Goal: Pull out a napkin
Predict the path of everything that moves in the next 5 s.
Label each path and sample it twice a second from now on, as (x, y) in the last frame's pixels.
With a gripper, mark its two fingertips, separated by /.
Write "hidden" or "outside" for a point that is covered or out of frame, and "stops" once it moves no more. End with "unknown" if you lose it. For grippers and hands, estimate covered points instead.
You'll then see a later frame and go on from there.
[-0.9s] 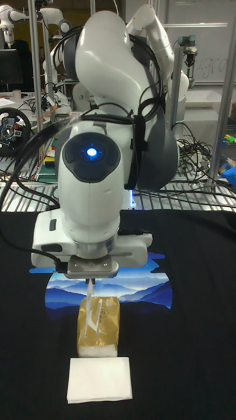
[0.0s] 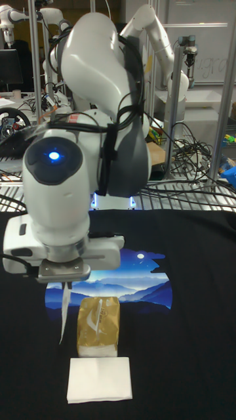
white paper napkin: (65, 306) (54, 306) (52, 306) (48, 306) (41, 306) (35, 304) (29, 302) (25, 300) (25, 302) stops
robot gripper: (64, 289)/(69, 289) (53, 289)/(58, 289) (51, 290)/(55, 290) (47, 291)/(51, 291) (39, 290)/(43, 290) (33, 289)/(37, 289) (28, 288)/(32, 288) (24, 287)/(28, 287) (24, 288)/(28, 288) stops

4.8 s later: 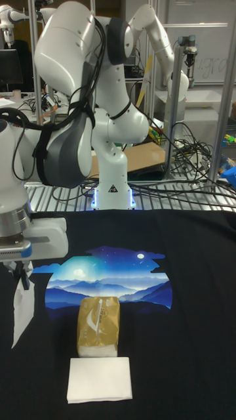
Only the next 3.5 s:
white paper napkin: (24, 304) (24, 304) (24, 304) (23, 304) (23, 304) (23, 305) (25, 313) (37, 348)
robot gripper: (23, 290)/(27, 289) (23, 290)/(27, 289) (23, 290)/(27, 289) (23, 290)/(27, 290) (23, 290)/(27, 290) (20, 290)/(30, 290) (13, 290)/(35, 289) (4, 291)/(45, 288)

